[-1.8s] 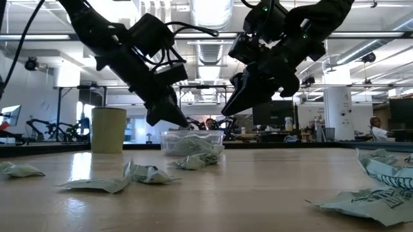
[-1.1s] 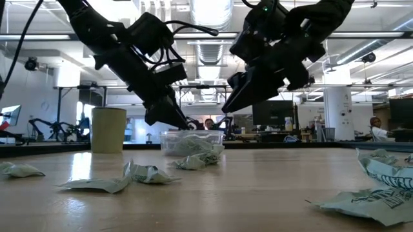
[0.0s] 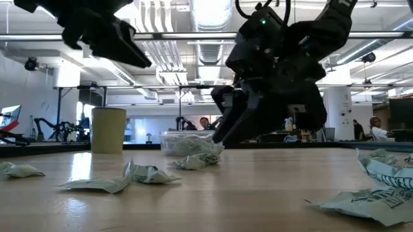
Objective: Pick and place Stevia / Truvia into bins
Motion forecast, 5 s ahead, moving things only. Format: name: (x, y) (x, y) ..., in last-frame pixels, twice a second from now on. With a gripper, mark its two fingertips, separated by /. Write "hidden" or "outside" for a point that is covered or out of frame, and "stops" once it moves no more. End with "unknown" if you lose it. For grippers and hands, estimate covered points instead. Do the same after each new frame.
crumpled green stevia packet: (208, 155) (207, 155) (204, 155) (201, 147) (198, 133) (197, 123) (199, 128) (197, 139) stops
robot's left gripper: (150, 65)/(147, 67) (147, 67)/(143, 68) (147, 67)/(143, 68) (146, 67)/(142, 68) (146, 67)/(142, 68) (147, 68)/(142, 69) (147, 68)/(142, 69) (147, 68)/(142, 69) (144, 73)/(139, 74) (142, 76)/(138, 76) (141, 82)/(137, 82)
robot's right gripper: (222, 141)/(214, 139) (219, 141)/(212, 139) (210, 155)/(205, 153) (209, 136)/(209, 136) (202, 114)/(202, 114) (206, 120)/(206, 120) (206, 122)/(206, 122) (205, 123)/(205, 121) (228, 120)/(226, 119) (293, 116)/(289, 118) (375, 159)/(368, 159)

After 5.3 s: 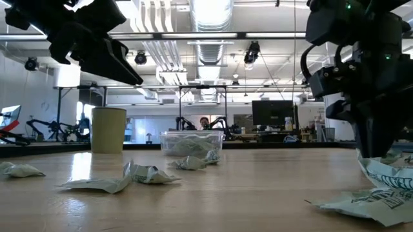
crumpled green stevia packet: (385, 159) (381, 158) (381, 158) (380, 159) (379, 156) (372, 152) (318, 113) (240, 69) (211, 83) (201, 102) (196, 110)
robot's left gripper: (141, 82)/(137, 82) (141, 82)/(137, 82) (141, 82)/(137, 82) (141, 82)/(137, 82) (141, 82)/(137, 82) (141, 82)/(137, 82) (141, 82)/(137, 82) (141, 82)/(137, 83) (141, 82)/(136, 83) (107, 115)/(91, 112) (40, 165)/(10, 167)
robot's right gripper: (375, 160)/(370, 160) (375, 128)/(368, 130) (374, 146)/(368, 146) (382, 156)/(369, 155) (382, 159)/(371, 158) (373, 159)/(372, 159) (320, 125)/(320, 125) (237, 61)/(237, 61) (213, 92)/(213, 92) (199, 105)/(199, 105) (198, 107)/(198, 107)

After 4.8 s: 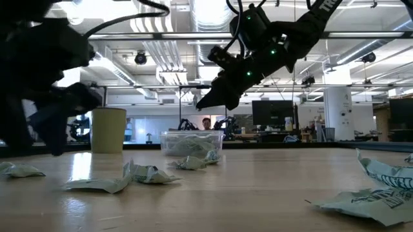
crumpled green stevia packet: (197, 103) (195, 121) (194, 136) stops
crumpled green stevia packet: (21, 170) (21, 170) (26, 168) (52, 157) (79, 146) (120, 130) (171, 111) (185, 117) (191, 128) (198, 136) (198, 136)
robot's left gripper: (59, 153)/(33, 153) (37, 164)/(7, 166) (38, 164)/(8, 166) (29, 176)/(13, 179) (50, 163)/(49, 163) (139, 108)/(139, 108) (176, 108)/(176, 109) (182, 113)/(182, 113) (188, 128)/(188, 129) (188, 121)/(189, 126) (188, 117)/(189, 122)
robot's right gripper: (198, 107)/(198, 107) (199, 110)/(199, 110) (199, 114)/(200, 112) (209, 99)/(209, 97) (242, 72)/(241, 72) (298, 75)/(295, 77) (306, 68)/(303, 70) (305, 68)/(302, 70) (304, 67)/(301, 69) (320, 81)/(316, 83) outside

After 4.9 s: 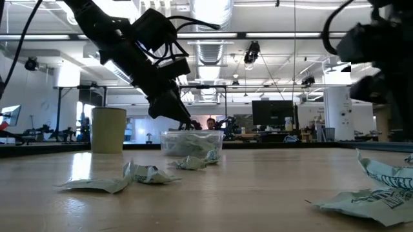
crumpled green stevia packet: (410, 159) (410, 159) (409, 158) (407, 156) (407, 157) (407, 157) (397, 151) (340, 118) (284, 85) (243, 96) (207, 118)
robot's left gripper: (188, 117)/(189, 122) (187, 118)/(188, 122) (187, 118)/(188, 122) (187, 118)/(188, 122) (187, 118)/(188, 123) (187, 118)/(188, 123) (187, 118)/(188, 123) (187, 118)/(188, 123) (177, 107)/(177, 111) (136, 81)/(132, 81) (116, 79)/(109, 79)
robot's right gripper: outside/(411, 131) outside outside outside outside/(411, 154) outside outside (357, 127)/(357, 127) (273, 76)/(273, 76) (232, 80)/(232, 80) (199, 112)/(199, 112)

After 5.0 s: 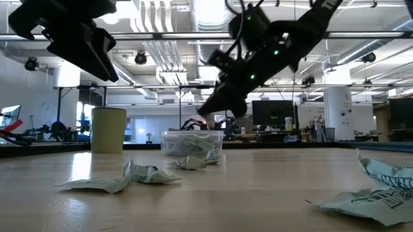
crumpled green stevia packet: (207, 118) (206, 133) (205, 135) stops
crumpled green stevia packet: hidden hidden hidden hidden hidden hidden hidden (3, 156) (55, 138) (140, 108) (172, 113)
robot's left gripper: (116, 79)/(109, 79) (118, 78)/(112, 77) (94, 101)/(86, 98) outside outside outside outside outside (70, 134)/(70, 135) (144, 106)/(143, 106) (174, 111)/(174, 111)
robot's right gripper: (199, 112)/(199, 112) (201, 127)/(201, 126) (209, 115)/(208, 112) (228, 86)/(225, 85) (243, 76)/(238, 76) (245, 78)/(240, 78) (245, 79)/(240, 78) (245, 79)/(241, 78) (245, 79)/(241, 78) (244, 78)/(241, 79) (251, 80)/(248, 80)

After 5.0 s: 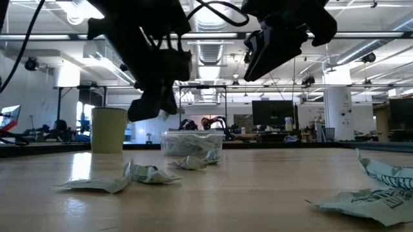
crumpled green stevia packet: (172, 113) (179, 121) (182, 133) (182, 136) stops
robot's left gripper: (174, 111)/(174, 111) (180, 118)/(180, 118) (184, 121)/(183, 125) (167, 105)/(165, 110) (155, 88)/(153, 92) (152, 91)/(151, 94) (152, 91)/(151, 95) (151, 93)/(149, 97) stops
robot's right gripper: (251, 80)/(248, 80) (256, 77)/(252, 78) (256, 78)/(253, 78) (266, 83)/(263, 83) (349, 106)/(341, 109) outside outside outside outside outside (343, 118)/(343, 118)

